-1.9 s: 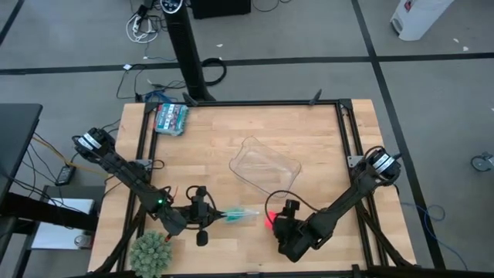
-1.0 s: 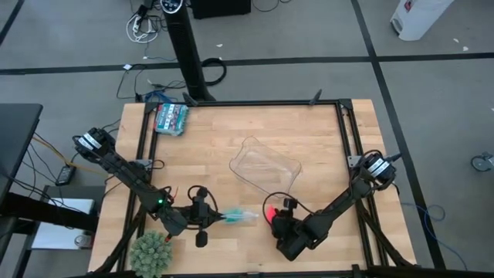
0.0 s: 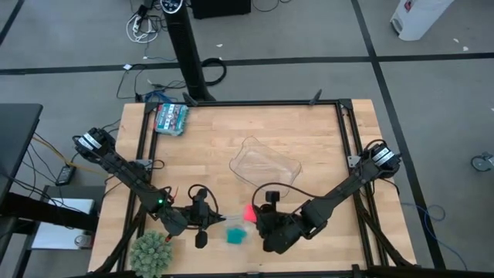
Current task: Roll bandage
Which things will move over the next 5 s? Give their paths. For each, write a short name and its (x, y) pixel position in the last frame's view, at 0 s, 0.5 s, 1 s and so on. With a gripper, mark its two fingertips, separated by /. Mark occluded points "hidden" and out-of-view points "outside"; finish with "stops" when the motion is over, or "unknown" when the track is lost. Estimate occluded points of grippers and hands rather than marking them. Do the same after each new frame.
pink bandage roll: (251, 213) (243, 212) (240, 215) (241, 217) (241, 221) (238, 216) (240, 207) (238, 217) (237, 219) (237, 214) (239, 210)
teal bandage roll: (235, 236) (235, 234) (228, 220) (227, 222) (226, 223) (224, 216) (222, 218) (220, 225) (221, 224) (223, 222) (225, 219)
clear zip bag: (236, 229) (236, 229) (233, 221) (233, 223) (232, 224) (230, 217) (228, 217) (227, 223) (228, 222) (228, 220) (229, 218)
robot's right gripper: (254, 221)/(254, 214) (247, 218)/(246, 211) (244, 222)/(243, 215) (245, 218)/(244, 211) (247, 227)/(246, 220) (241, 220)/(240, 213) (243, 221)/(242, 214) (241, 227)/(240, 220) (239, 229)/(238, 222) (241, 221)/(240, 215) (238, 217)/(237, 211)

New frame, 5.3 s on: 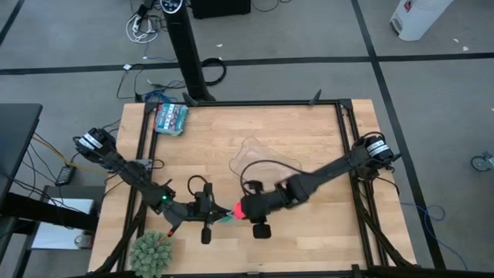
pink bandage roll: (240, 210) (239, 211) (237, 211) (237, 211) (240, 210) (239, 205) (241, 209) (239, 207) (242, 211) (244, 214) (247, 218)
teal bandage roll: (226, 216) (224, 220) (221, 225) (222, 225) (226, 222) (228, 221) (227, 221) (231, 222) (233, 228) (235, 234) (237, 240)
clear zip bag: (229, 216) (227, 219) (226, 222) (226, 223) (229, 221) (231, 220) (231, 221) (233, 222) (235, 226) (238, 230) (240, 233)
robot's left gripper: (233, 214)/(233, 215) (232, 217)/(232, 217) (233, 220)/(233, 221) (235, 217)/(235, 217) (235, 216)/(234, 216) (239, 212)/(239, 212) (241, 217)/(241, 218) stops
robot's right gripper: (242, 213)/(242, 207) (242, 218)/(241, 213) (241, 219)/(240, 214) (239, 207)/(239, 202) (243, 224)/(242, 218) (242, 215)/(242, 209) (245, 222)/(243, 210) (245, 218)/(243, 207) (244, 217)/(242, 208) (238, 216)/(235, 207) (246, 212)/(244, 204)

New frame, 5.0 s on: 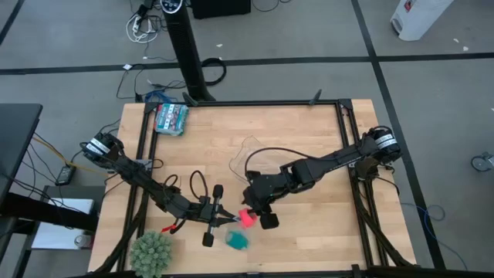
pink bandage roll: (247, 218) (248, 223) (249, 228) (247, 224) (247, 221) (246, 221) (242, 227) (240, 229) stops
teal bandage roll: (237, 240) (237, 241) (236, 242) (228, 236) (232, 234) (232, 236) (226, 244) (220, 246) (220, 243) (220, 239) (222, 237)
clear zip bag: (240, 233) (240, 234) (241, 236) (235, 234) (239, 231) (239, 232) (234, 239) (230, 241) (230, 239) (230, 236) (232, 234)
robot's left gripper: (241, 221)/(241, 221) (240, 221)/(240, 221) (240, 221)/(240, 221) (240, 221)/(240, 221) (245, 209)/(245, 210) (244, 215)/(244, 216) (238, 220)/(238, 220) stops
robot's right gripper: (246, 212)/(244, 204) (247, 214)/(245, 207) (252, 229)/(249, 222) (248, 224)/(246, 218) (248, 218)/(246, 212) (247, 218)/(245, 212) (241, 222)/(239, 216) (238, 223)/(237, 217) (243, 224)/(242, 218) (240, 224)/(240, 220) (239, 227)/(238, 223)

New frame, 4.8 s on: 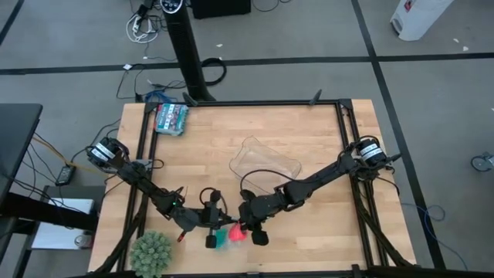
pink bandage roll: (238, 232) (242, 228) (247, 224) (252, 220) (256, 219) (261, 217) (263, 217) (269, 219) (275, 212) (276, 213) (275, 217)
teal bandage roll: (220, 238) (226, 235) (231, 232) (237, 228) (242, 224) (247, 219) (250, 219) (256, 220) (263, 211) stops
clear zip bag: (230, 236) (235, 232) (240, 229) (245, 226) (249, 223) (254, 219) (257, 219) (263, 219) (269, 212) stops
robot's left gripper: (238, 221)/(238, 221) (238, 219)/(238, 219) (239, 217)/(239, 217) (255, 207)/(255, 207) (272, 197)/(272, 197) (271, 205)/(271, 205) (267, 207)/(267, 207) stops
robot's right gripper: (238, 230)/(237, 226) (234, 225)/(234, 222) (237, 226)/(237, 223) (254, 215)/(253, 212) (270, 201)/(270, 198) (268, 208)/(268, 206) (264, 213)/(264, 207) (269, 214)/(269, 206) (275, 212)/(275, 203) (292, 217)/(293, 209) (291, 218)/(292, 210)

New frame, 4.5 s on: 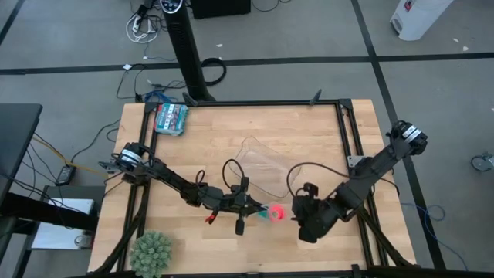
pink bandage roll: (276, 213) (275, 217) (274, 220) (273, 224) (268, 225) (264, 225) (269, 226) (269, 229) (268, 229) (262, 224) (258, 222)
clear zip bag: (271, 212) (271, 215) (270, 219) (270, 222) (266, 222) (264, 221) (268, 222) (269, 225) (267, 225) (263, 221) (260, 218)
robot's right gripper: (292, 217)/(293, 209) (291, 218)/(292, 210) (294, 223)/(295, 214) (277, 215)/(279, 207) (270, 218)/(270, 209) (273, 221)/(273, 213) (280, 227)/(277, 218) (273, 222)/(271, 212) (272, 222)/(270, 213) (267, 216)/(265, 206) (264, 212)/(263, 210)

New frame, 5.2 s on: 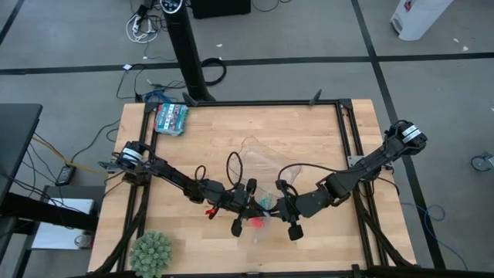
pink bandage roll: (257, 222) (261, 224) (264, 225) (264, 231) (263, 235) (263, 236) (262, 238) (259, 236) (261, 234) (261, 232) (260, 226)
teal bandage roll: (265, 205) (264, 208) (263, 211) (261, 221) (259, 228) (258, 230) (258, 230) (258, 231) (257, 231) (255, 231) (254, 228)
clear zip bag: (260, 218) (263, 219) (266, 221) (264, 227) (263, 231) (263, 233) (261, 234) (260, 235) (261, 233) (261, 232) (260, 226)
robot's left gripper: (270, 215)/(270, 216) (267, 216)/(267, 217) (267, 216)/(267, 217) (265, 213)/(264, 218) (264, 215)/(263, 221) (256, 216)/(255, 222) (251, 220)/(250, 226) (248, 226)/(247, 232) (251, 222)/(250, 228) (252, 227)/(252, 227) (251, 221)/(251, 230)
robot's right gripper: (264, 212)/(264, 211) (275, 206)/(275, 206) (276, 219)/(276, 217) (271, 222)/(269, 212) (269, 224)/(268, 215) (270, 224)/(269, 215) (268, 226)/(267, 216) (274, 226)/(273, 217) (285, 243)/(283, 234) (287, 232)/(286, 223) (286, 232)/(287, 224)

